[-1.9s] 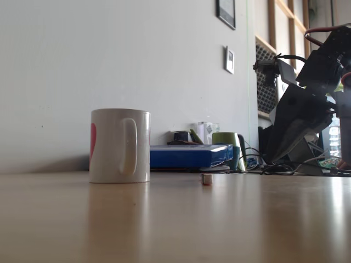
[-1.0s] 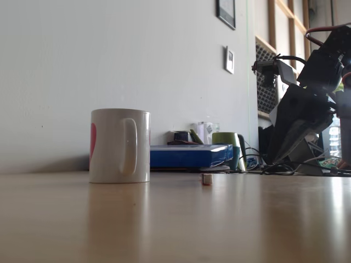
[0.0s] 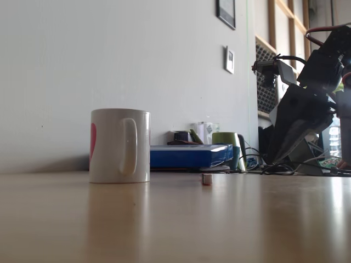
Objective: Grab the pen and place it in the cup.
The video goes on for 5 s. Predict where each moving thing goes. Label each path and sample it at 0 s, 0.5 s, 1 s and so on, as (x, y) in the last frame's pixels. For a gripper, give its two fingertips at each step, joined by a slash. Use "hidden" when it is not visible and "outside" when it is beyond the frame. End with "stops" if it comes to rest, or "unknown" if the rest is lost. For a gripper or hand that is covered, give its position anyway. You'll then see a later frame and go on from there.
gripper: (257, 154)/(257, 154) (257, 154)/(257, 154) (240, 141)/(240, 141) (206, 136)/(206, 136) (197, 145)/(197, 145) (213, 157)/(203, 150) (213, 164)/(199, 160) (199, 171)/(185, 167) (205, 185)/(191, 182) (206, 188)/(192, 185) (206, 189)/(196, 187)

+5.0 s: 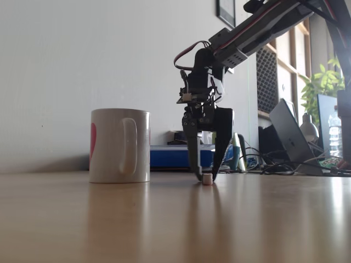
red and white marker pen: (207, 178) (206, 178) (195, 134) (183, 90) (171, 45) (131, 43) (115, 68) (120, 92) (117, 95) (115, 99) (119, 103)
gripper: (206, 189)/(196, 187) (206, 188)/(203, 187) (209, 144)/(205, 143) (208, 90)/(207, 88) (171, 53)/(173, 53) (133, 51)/(136, 52) (120, 74)/(122, 75) (122, 94)/(125, 94) (123, 96)/(126, 96) (118, 107)/(120, 107) (123, 107)/(125, 108)

